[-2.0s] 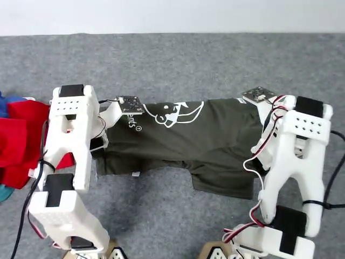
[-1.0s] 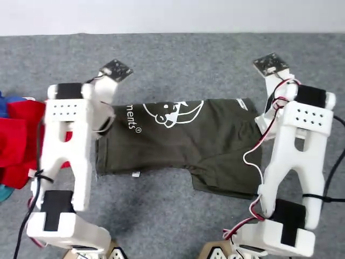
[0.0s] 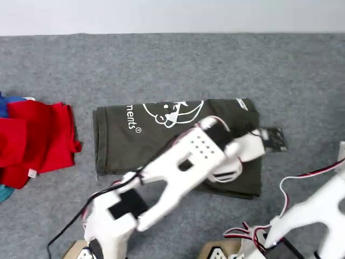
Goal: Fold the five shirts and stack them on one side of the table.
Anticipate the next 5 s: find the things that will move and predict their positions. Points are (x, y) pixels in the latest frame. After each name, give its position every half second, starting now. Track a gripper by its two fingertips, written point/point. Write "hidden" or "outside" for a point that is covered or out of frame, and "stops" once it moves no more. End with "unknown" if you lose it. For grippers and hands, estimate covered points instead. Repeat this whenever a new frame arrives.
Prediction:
dark olive printed T-shirt: (181, 141) (181, 141) (181, 141) (181, 141) (180, 138) (178, 136) (177, 135) stops
left gripper: (222, 174)/(215, 180) (226, 177)/(218, 188) (229, 181)/(221, 195) (230, 183)/(225, 193) (230, 169)/(227, 172) (227, 150)/(224, 153) (217, 138)/(214, 141) (207, 126)/(204, 129) (208, 126)/(201, 136) (199, 144)/(193, 150) (199, 141)/(194, 147)

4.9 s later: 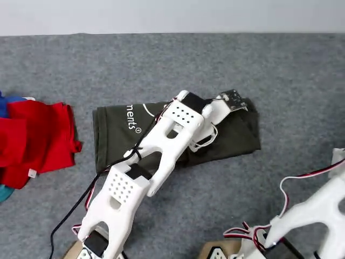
dark olive printed T-shirt: (176, 134) (176, 134) (176, 134) (176, 134) (176, 134) (176, 134) (175, 133) (164, 129) (169, 127) (186, 128) (195, 129)
left gripper: (198, 143)/(192, 148) (203, 135)/(198, 141) (205, 127)/(199, 133) (153, 112)/(159, 118) (89, 127)/(105, 131) (90, 139)/(107, 146) (95, 138)/(101, 140) (84, 127)/(89, 128) (105, 116)/(109, 118) (158, 113)/(162, 115) (191, 114)/(195, 116)

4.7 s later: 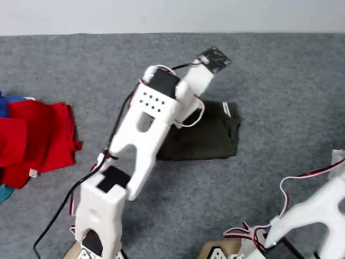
left gripper: (182, 113)/(185, 115) (197, 114)/(201, 116) (208, 115)/(212, 118) (207, 113)/(213, 117) (182, 107)/(188, 111) (110, 134)/(117, 136) (61, 157)/(67, 157) (54, 163)/(61, 162) stops
right gripper: (334, 170)/(338, 173) (334, 170)/(338, 173) (332, 171)/(337, 173) (326, 169)/(331, 171) (307, 155)/(312, 156) (269, 137)/(278, 137) (241, 125)/(254, 123) (236, 121)/(244, 119) (236, 108)/(241, 107) (232, 100)/(241, 98) (212, 102)/(222, 100)

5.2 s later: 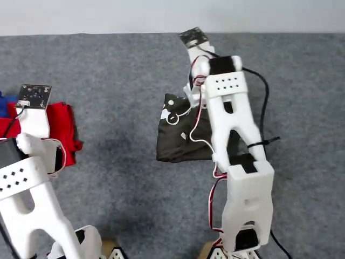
right gripper: (197, 106)/(203, 104) (191, 122)/(196, 119) (211, 136)/(215, 134) (227, 133)/(232, 130) (204, 125)/(209, 123) (214, 139)/(219, 137) (229, 137)/(234, 134) (215, 134)/(220, 132) (241, 141)/(246, 139) (199, 119)/(204, 117) (177, 113)/(182, 110)

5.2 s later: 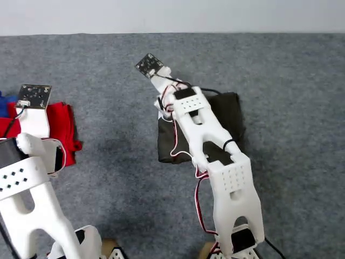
left gripper: (57, 166)/(63, 165) (58, 167)/(64, 166) (59, 168)/(65, 167) (59, 171)/(65, 170) (58, 173)/(65, 172) (58, 173)/(65, 172) (58, 173)/(65, 172) (58, 173)/(65, 172) (58, 173)/(65, 172) (59, 174)/(66, 173) (60, 175)/(67, 174)
right gripper: (173, 114)/(178, 112) (168, 133)/(173, 130) (163, 152)/(168, 149) (164, 154)/(169, 151) (167, 148)/(172, 145) (174, 144)/(178, 141) (199, 118)/(204, 116) (224, 112)/(229, 110) (227, 115)/(237, 113) (221, 122)/(230, 121) (222, 127)/(229, 126)

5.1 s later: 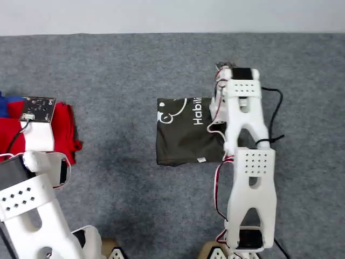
dark olive printed T-shirt: (199, 131) (232, 124) (245, 118) (244, 115) (244, 115) (244, 115) (244, 114) (244, 114) (258, 119) (288, 131) (304, 138)
right gripper: (224, 128)/(230, 126) (256, 114)/(261, 112) (266, 105)/(270, 102) (263, 96)/(271, 91) (259, 101)/(272, 101) (256, 116)/(270, 117) (252, 119)/(262, 120) (250, 121)/(257, 122) (274, 125)/(280, 127) (311, 134)/(316, 136) (327, 131)/(334, 134)

